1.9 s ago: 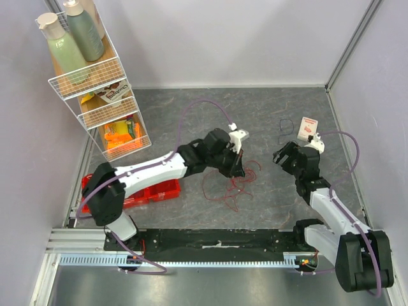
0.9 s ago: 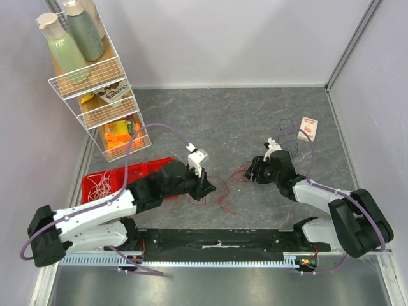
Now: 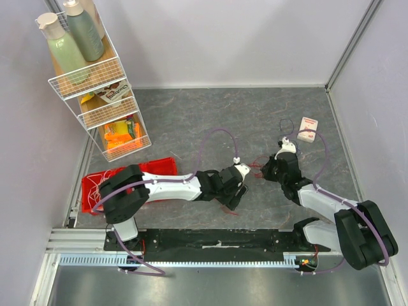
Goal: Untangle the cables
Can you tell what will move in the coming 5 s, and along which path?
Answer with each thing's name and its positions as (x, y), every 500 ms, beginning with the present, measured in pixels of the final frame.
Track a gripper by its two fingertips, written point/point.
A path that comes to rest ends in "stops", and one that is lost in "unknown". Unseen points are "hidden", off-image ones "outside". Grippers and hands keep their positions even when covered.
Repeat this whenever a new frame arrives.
long red cable: (224, 201) (220, 188) (207, 161) (168, 162) (166, 167) (164, 172) (164, 176) (173, 172) stops
short red cable: (257, 168) (257, 168) (257, 168) (257, 168) (257, 168) (257, 168) (255, 169) (244, 173) stops
robot's left gripper: (225, 194)/(237, 204) (224, 197)/(224, 197) (198, 154)/(198, 154) (165, 155)/(165, 155) (162, 167)/(162, 167) (162, 178)/(162, 178) (151, 176)/(167, 164) (149, 157)/(165, 151) (164, 168)/(174, 165) (171, 169)/(176, 167) (168, 166)/(177, 162)
robot's right gripper: (262, 168)/(262, 168) (263, 169)/(263, 169) (263, 169)/(263, 169) (262, 169)/(262, 169) (262, 169)/(262, 169) (262, 168)/(262, 168) (262, 169)/(262, 169) (250, 173)/(250, 173) stops

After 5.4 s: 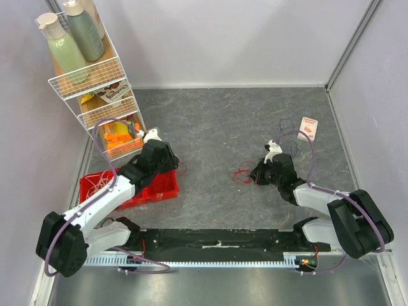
long red cable: (173, 171) (174, 173) (172, 173) (168, 175) (160, 179) (159, 180) hidden hidden hidden (159, 180) hidden
short red cable: (244, 173) (244, 173) (244, 173) (244, 173) (244, 173) (241, 175) (229, 180) (224, 182) (200, 164) hidden hidden
robot's left gripper: (170, 162)/(178, 160) (181, 158)/(193, 162) (184, 166)/(184, 166) (163, 160)/(163, 160) (157, 175)/(163, 174) (161, 160)/(176, 159) (214, 178)/(223, 182) (223, 179)/(223, 179) (190, 156)/(190, 156) (160, 160)/(160, 160) (151, 178)/(151, 178)
robot's right gripper: (249, 174)/(249, 174) (249, 174)/(249, 174) (249, 174)/(249, 174) (249, 175)/(249, 175) (249, 175)/(249, 175) (247, 175)/(247, 175) (234, 179)/(234, 179) (230, 182)/(230, 182) (235, 179)/(247, 174) (237, 181)/(250, 177) (237, 181)/(251, 177)

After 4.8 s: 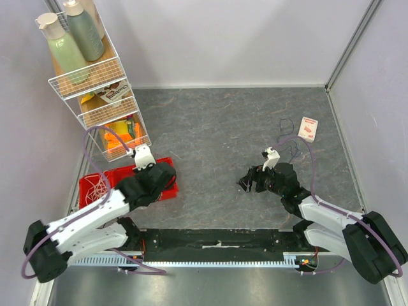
dark purple cable: (288, 137) (286, 139) (285, 141) (278, 145) (269, 149) (255, 156) (232, 166) (217, 172) (206, 168) (169, 164) (139, 166)
robot's left gripper: (154, 173)/(154, 173) (147, 176)/(157, 170) (160, 159)/(175, 159) (175, 163)/(188, 169) (176, 165)/(189, 169) (174, 163)/(187, 167) (194, 162)/(200, 171) (217, 177)/(223, 183) (217, 176)/(217, 176) (174, 149)/(174, 149) (137, 154)/(137, 154)
robot's right gripper: (237, 181)/(250, 177) (244, 170)/(259, 169) (284, 145)/(302, 155) (280, 137)/(293, 148) (279, 140)/(279, 140) (238, 150)/(238, 150) (220, 169)/(220, 169) (210, 169)/(210, 169) (206, 166)/(208, 169) (226, 153)/(244, 149) (235, 167)/(254, 162)

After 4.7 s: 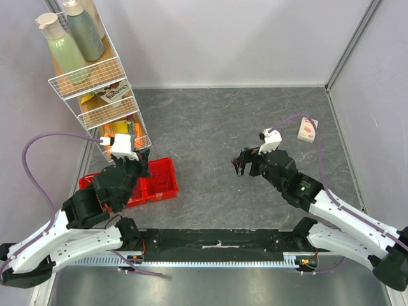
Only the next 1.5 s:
dark purple cable: (140, 163) (139, 167) (132, 187) (132, 187)
robot's left gripper: (149, 149)/(149, 149) (127, 159)/(127, 159) (128, 172)/(128, 172) (126, 183)/(134, 173)
robot's right gripper: (233, 159)/(253, 155) (235, 168)/(255, 162) (241, 166)/(261, 161) (242, 167)/(262, 162)

